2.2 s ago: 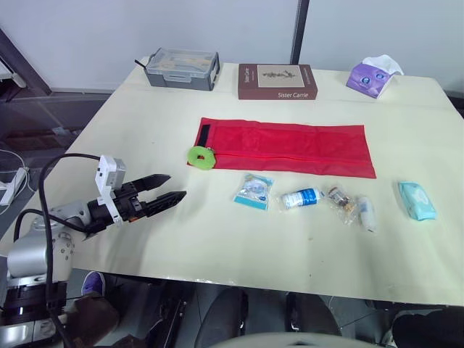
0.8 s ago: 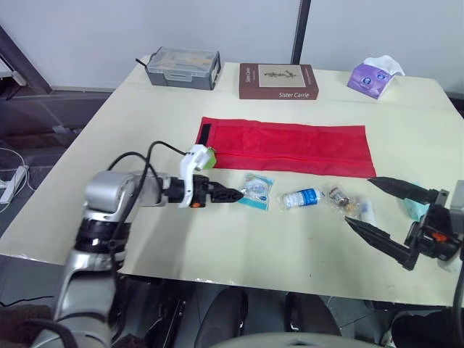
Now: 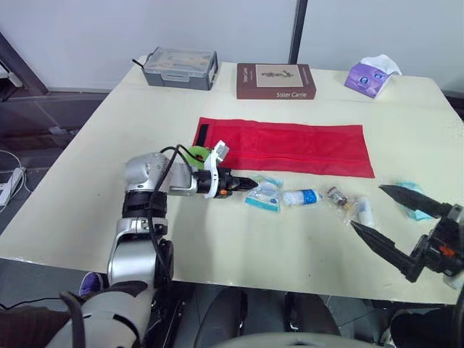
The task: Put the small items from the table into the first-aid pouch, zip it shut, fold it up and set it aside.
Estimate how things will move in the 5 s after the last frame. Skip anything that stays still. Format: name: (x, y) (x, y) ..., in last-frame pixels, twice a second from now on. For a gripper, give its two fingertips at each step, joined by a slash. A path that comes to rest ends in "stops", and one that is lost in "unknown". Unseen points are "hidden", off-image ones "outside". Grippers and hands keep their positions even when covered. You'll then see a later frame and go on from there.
blue and clear flat packet: (264, 194) (265, 161) (274, 149) (273, 149) (283, 154) (301, 173) (307, 184) (325, 199) (341, 210) (309, 198) (284, 194)
left gripper: (256, 182)/(259, 185) (255, 152)/(257, 154) (262, 141)/(263, 143) (260, 143)/(262, 145) (242, 140)/(248, 146) (206, 137)/(222, 150) (216, 145)/(225, 155) (218, 150)/(221, 154) (223, 151)/(225, 154) (235, 163)/(237, 166) (235, 171)/(237, 174)
right gripper: (350, 221)/(378, 186) (280, 194)/(302, 185) (268, 163)/(278, 163) (271, 146)/(274, 144) (283, 158)/(286, 156) (302, 175)/(304, 173) (309, 186)/(311, 185) (325, 202)/(327, 201) (340, 212)/(342, 211) (309, 200)/(311, 198) (284, 195)/(287, 193)

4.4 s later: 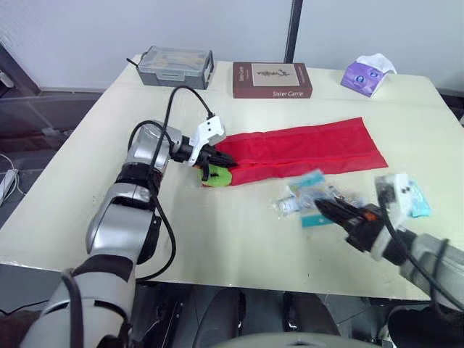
red first-aid pouch with green zipper pull: (287, 152) (284, 153) (280, 155) (277, 157) (276, 158) (276, 158) (276, 158) (276, 158) (275, 159) stops
blue and clear flat packet: (314, 199) (289, 195) (265, 191) (240, 187) (237, 186) (233, 183) (230, 178) (226, 174) (222, 172) (218, 169) (214, 165)
bandage roll with blue label: (296, 204) hidden hidden hidden hidden hidden hidden (283, 212) (287, 211) (291, 210) (293, 210)
left gripper: (235, 162)/(237, 165) (235, 169)/(237, 172) (235, 177)/(237, 180) (235, 184)/(237, 187) (229, 182)/(232, 185) (229, 181)/(231, 184) (229, 180)/(232, 183) (229, 180)/(231, 183) (224, 180)/(227, 183) (220, 180)/(222, 183) (209, 168)/(212, 177)
right gripper: (314, 201)/(316, 199) (289, 196)/(291, 194) (265, 191)/(267, 189) (240, 186)/(242, 183) (248, 190)/(260, 180) (244, 189)/(255, 180) (238, 186)/(244, 180) (242, 186)/(247, 179) (286, 196)/(297, 177) (331, 205)/(348, 174) (372, 225)/(394, 187)

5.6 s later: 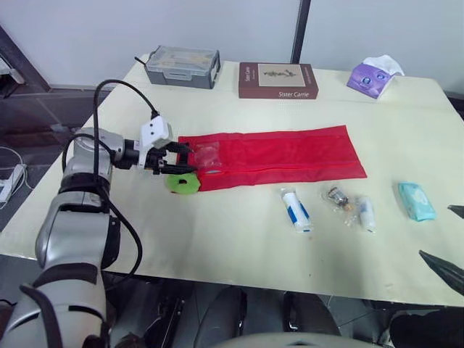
red first-aid pouch with green zipper pull: (268, 157) (267, 157) (270, 157) (268, 157) (261, 163) (253, 169) (254, 164) (260, 166) (262, 168) (265, 169) (268, 170)
bandage roll with blue label: (297, 210) (295, 210) (298, 210) (297, 210) (296, 213) (295, 216) (295, 217) (295, 217) (292, 212) (286, 199) (279, 187)
left gripper: (193, 149)/(197, 169) (243, 146)/(255, 170) (255, 150)/(264, 171) (266, 163)/(269, 167) (257, 167)/(259, 170) (248, 172)/(250, 174) (249, 169)/(251, 171) (255, 171)/(258, 174) (258, 172)/(260, 174) (262, 172)/(264, 175) (267, 173)/(269, 175)
right gripper: (419, 251)/(447, 207) (401, 233)/(431, 189) (399, 233)/(431, 190) (397, 236)/(428, 194) (384, 241)/(412, 200) (370, 246)/(396, 206) (354, 244)/(379, 207) (312, 234)/(337, 208) (287, 222)/(309, 207) (282, 207)/(296, 197) (276, 192)/(283, 188)

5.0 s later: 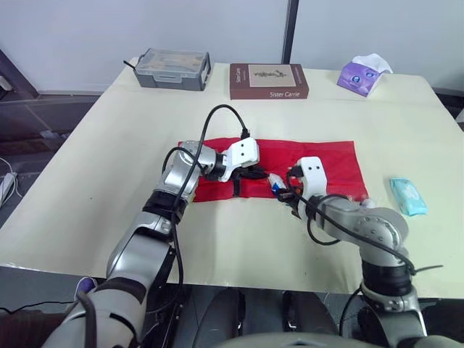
red first-aid pouch with green zipper pull: (268, 170) (267, 170) (266, 171) (264, 171) (262, 170) (258, 169) (259, 168) (262, 167) (265, 167) stops
bandage roll with blue label: (279, 187) (265, 178) (261, 174) hidden hidden hidden hidden hidden hidden hidden hidden
small white gauze roll: (365, 210) (365, 210) (365, 210) (365, 210) hidden (367, 215) (369, 216) (371, 216) (372, 216) (369, 214) (347, 201)
left gripper: (267, 173)/(269, 175) (266, 172)/(268, 175) (265, 173)/(268, 175) (263, 172)/(265, 175) (259, 172)/(261, 174) (253, 171)/(255, 173) (254, 169)/(256, 171) (259, 168)/(261, 170) (263, 168)/(265, 170) stops
right gripper: (276, 192)/(283, 188) (261, 189)/(275, 177) (262, 186)/(273, 177) (258, 177)/(262, 174) (266, 185)/(280, 167) (351, 223)/(379, 197) (410, 251)/(445, 228) (396, 242)/(433, 225) (364, 218)/(401, 210) (363, 220)/(376, 216) (344, 211)/(353, 207)

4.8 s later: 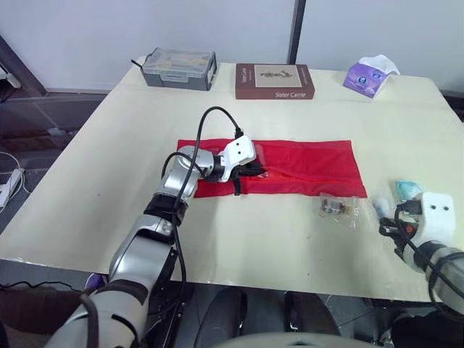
red first-aid pouch with green zipper pull: (266, 167) (268, 169) (268, 171) (268, 172) (268, 173) (271, 169) (263, 172) (261, 173) (251, 173) (244, 165) (244, 165)
blue and clear flat packet: hidden hidden hidden hidden hidden hidden (208, 194) (207, 193) (188, 183) (182, 164) (181, 162)
small white gauze roll: (384, 211) (291, 186) (270, 183) (280, 184) (281, 178) (276, 167) (270, 166) (265, 162) hidden hidden hidden
left gripper: (265, 169)/(267, 171) (267, 170)/(269, 173) (265, 171)/(268, 174) (268, 172)/(270, 175) (269, 174)/(271, 176) (271, 176)/(273, 179) (266, 175)/(268, 178) (265, 175)/(267, 178) (246, 173)/(247, 179) (238, 161)/(233, 173) (238, 159)/(237, 170)
right gripper: (380, 221)/(389, 217) (290, 196)/(298, 191) (270, 194)/(278, 189) (277, 188)/(284, 184) (276, 182)/(283, 178) (275, 180)/(281, 174) (278, 186)/(282, 181) (266, 175)/(270, 172) (318, 215)/(344, 182) (362, 228)/(387, 191) (370, 231)/(394, 194)

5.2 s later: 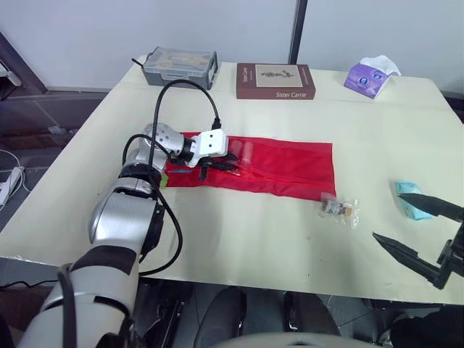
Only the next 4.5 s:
red first-aid pouch with green zipper pull: (244, 165) (244, 164) (244, 164) (243, 163) (243, 163) (244, 163) (247, 164) (250, 166) (254, 168) (255, 168)
clear bag with small dark item: (339, 209) (339, 209) (340, 210) (340, 210) (340, 210) (340, 210) (332, 206) (319, 200) (307, 194) (284, 186)
left gripper: (239, 159)/(238, 168) (238, 156)/(244, 170) (241, 156)/(252, 173) (252, 161)/(257, 169) (257, 163)/(259, 166) (258, 163)/(260, 166) (261, 163)/(263, 166) (265, 165)/(267, 168) (269, 167)/(271, 170) (273, 167)/(275, 170)
right gripper: (373, 232)/(397, 195) (373, 231)/(399, 194) (374, 231)/(402, 194) (375, 231)/(404, 195) (408, 238)/(435, 196) (414, 238)/(437, 196) (381, 228)/(398, 196) (345, 217)/(355, 198) (308, 205)/(311, 200) (282, 193)/(286, 189)

